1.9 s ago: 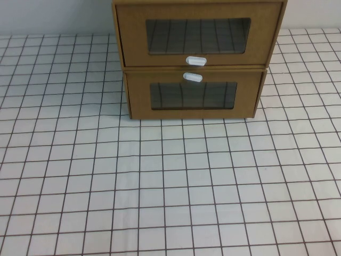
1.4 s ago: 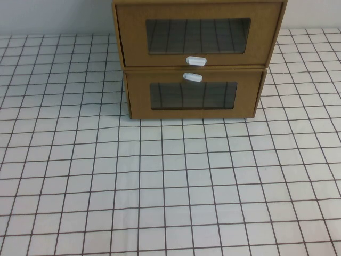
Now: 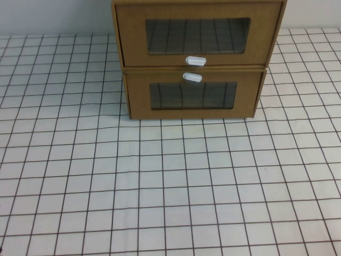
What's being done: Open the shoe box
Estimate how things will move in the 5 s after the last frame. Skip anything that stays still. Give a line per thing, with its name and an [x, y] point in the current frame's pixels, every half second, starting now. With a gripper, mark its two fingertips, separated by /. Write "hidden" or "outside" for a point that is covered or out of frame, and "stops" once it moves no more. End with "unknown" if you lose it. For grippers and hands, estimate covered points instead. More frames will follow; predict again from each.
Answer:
right gripper: outside outside outside outside outside outside outside outside outside [229, 120]/[232, 111] [210, 102]/[219, 87]

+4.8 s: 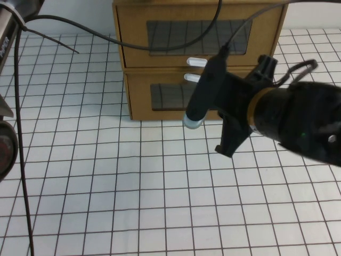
brown cardboard shoe box drawer with window: [199, 35] [200, 37] [201, 41] [201, 41] [201, 41] [201, 41] [201, 41] [201, 41] [201, 41] [201, 45] [202, 56]
right gripper: [216, 109]/[224, 93] [200, 93]/[210, 78] [189, 76]/[198, 64] [199, 73]/[207, 59] [198, 71]/[205, 58] [198, 71]/[205, 58] [197, 71]/[202, 61] [197, 71]/[201, 62] [197, 69]/[200, 63] [197, 80]/[200, 74] [197, 107]/[200, 100]

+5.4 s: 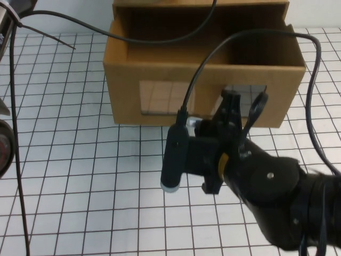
brown cardboard shoe box drawer with window: [202, 65] [208, 74] [204, 78] stops
left gripper: outside outside outside outside outside outside [11, 204]/[19, 206] [20, 213]/[28, 215] stops
right gripper: [197, 129]/[200, 122] [205, 144]/[207, 137] [209, 150]/[213, 143] outside outside outside outside outside outside outside outside

